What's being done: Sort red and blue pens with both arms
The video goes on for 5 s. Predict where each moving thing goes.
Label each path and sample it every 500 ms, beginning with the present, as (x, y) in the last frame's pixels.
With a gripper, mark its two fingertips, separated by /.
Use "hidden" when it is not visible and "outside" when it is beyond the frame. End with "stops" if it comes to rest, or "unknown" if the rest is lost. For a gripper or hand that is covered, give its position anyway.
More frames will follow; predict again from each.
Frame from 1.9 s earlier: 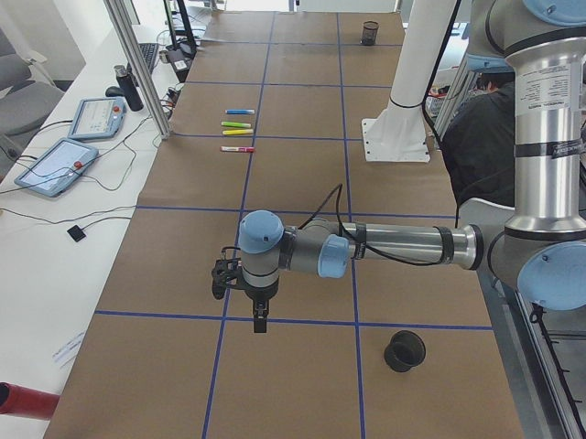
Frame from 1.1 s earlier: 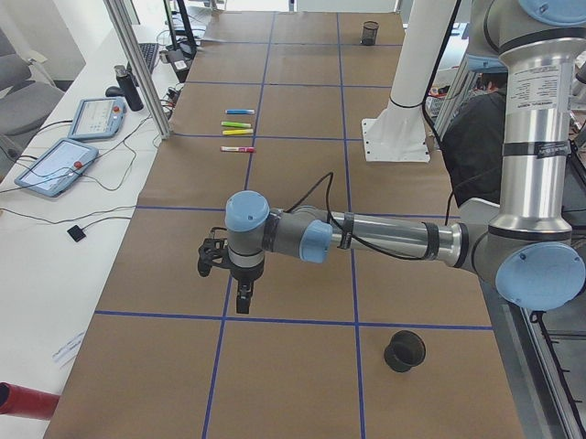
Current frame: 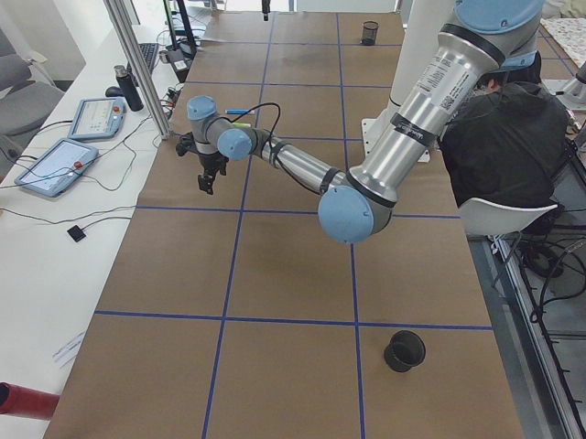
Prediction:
red and white marker pen: hidden hidden (237, 149) (237, 149) (237, 149) (237, 149) (234, 146) (227, 140) (220, 148) (213, 163) (204, 181)
robot's left gripper: (211, 192)/(223, 175) (219, 161)/(227, 145) (229, 146)/(235, 131) (239, 150)/(244, 137) (243, 154)/(247, 142) (247, 155)/(250, 145) (250, 153)/(251, 149) (245, 145)/(245, 142) (234, 146)/(233, 143) (230, 162)/(229, 159) (217, 188)/(216, 185)
robot's right gripper: (267, 24)/(269, 17) (263, 33)/(264, 25) (263, 34)/(262, 27) (262, 39)/(262, 32) (259, 46)/(259, 38) (258, 48)/(258, 40) (257, 48)/(257, 40) (255, 47)/(255, 40) (246, 59)/(247, 51) (240, 79)/(242, 70) (235, 92)/(236, 82)

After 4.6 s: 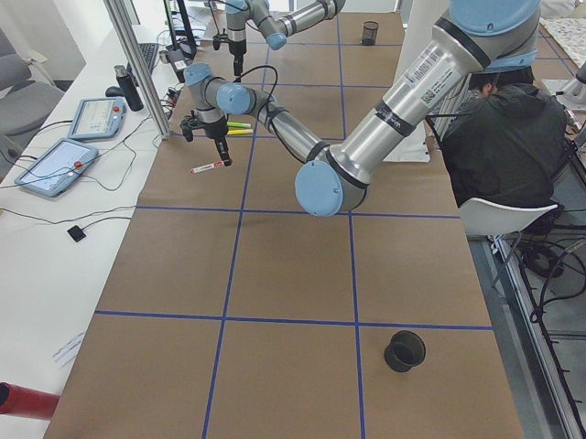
red and white marker pen: (211, 166) (201, 186) (192, 206) (194, 209) (197, 211) (200, 214) (202, 214) (209, 220) (239, 246) (268, 271) (311, 308)
blue marker pen: hidden hidden hidden hidden hidden hidden hidden hidden hidden (229, 75) (226, 54)
robot's left gripper: (228, 166)/(227, 163) (214, 195)/(213, 192) (209, 208)/(209, 205) (214, 209)/(214, 205) (215, 208)/(215, 205) (220, 212)/(219, 209) (224, 213)/(223, 210) (224, 213)/(223, 210) (240, 230)/(240, 226) (282, 265)/(281, 260) (334, 300)/(331, 295)
robot's right gripper: (239, 83)/(241, 74) (234, 95)/(236, 85) (237, 109)/(239, 99) (242, 115)/(244, 105) (245, 118)/(247, 109) (246, 118)/(247, 110) (245, 115)/(246, 112) (242, 111)/(243, 109) (240, 103)/(240, 100) (236, 86)/(237, 84) (235, 60)/(234, 57)

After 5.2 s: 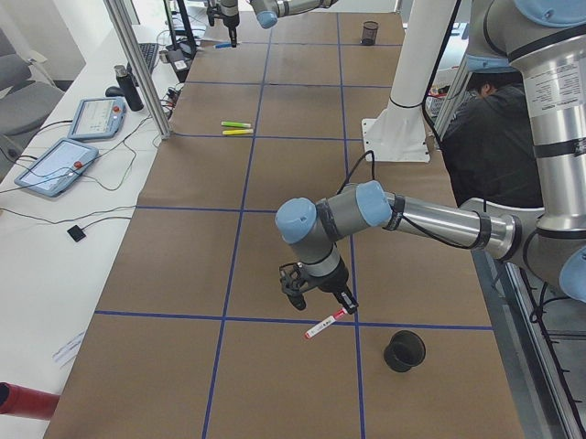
red and white marker pen: (328, 322) (363, 330) (385, 335) hidden hidden hidden hidden hidden (406, 346) stops
blue marker pen: (225, 45) (234, 25) (245, 11) (260, 7) (276, 3) hidden hidden hidden (325, 1) (346, 3) (364, 5)
robot's left gripper: (351, 310)/(348, 305) (386, 321)/(381, 316) (405, 309)/(399, 305) (409, 302)/(402, 299) (415, 301)/(408, 298) (421, 309)/(414, 307) (424, 313)/(410, 309) (407, 317)/(374, 303) (340, 304)/(313, 281) (271, 262)/(253, 232) (237, 241)/(223, 211)
robot's right gripper: (235, 50)/(235, 47) (239, 25)/(239, 22) (252, 12)/(252, 9) (276, 5)/(275, 3) (290, 1)/outside outside outside outside outside outside (373, 3)/(373, 2)

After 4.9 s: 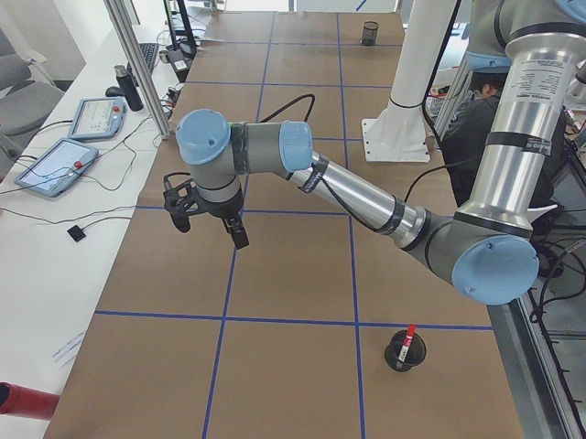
blue marker pen: (363, 4) (368, 12) (374, 21) (374, 27) (372, 31) stops
robot's left gripper: (240, 245)/(227, 214) (234, 237)/(222, 206) (234, 234)/(222, 203) (235, 234)/(223, 203) (235, 234)/(224, 203) (238, 236)/(229, 207) (243, 232)/(238, 206) (226, 248)/(227, 221) (225, 267)/(230, 239) (237, 291)/(244, 263) (246, 306)/(252, 276)
robot's right gripper: (369, 2)/(370, 1) (380, 7)/(380, 6) (383, 11)/(384, 10) (381, 12)/(384, 10) (363, 10)/(368, 6) (334, 12)/(338, 5) (306, 10)/(310, 3) (285, 7)/(289, 0) (276, 9)/(280, 3) (273, 15)/(278, 9) (282, 19)/(285, 12)

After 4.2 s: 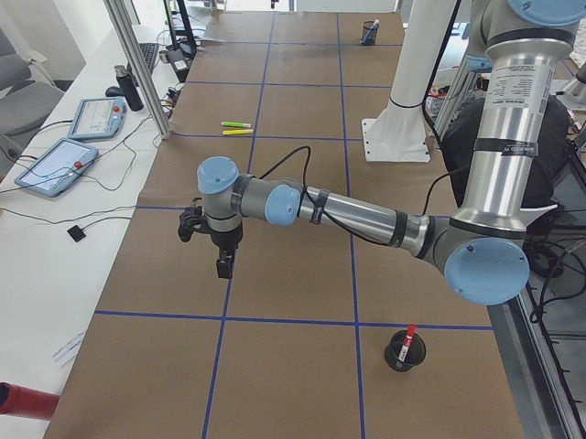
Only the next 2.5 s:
robot's left gripper: (228, 277)/(234, 250) (244, 301)/(251, 272) (245, 307)/(251, 276) stops

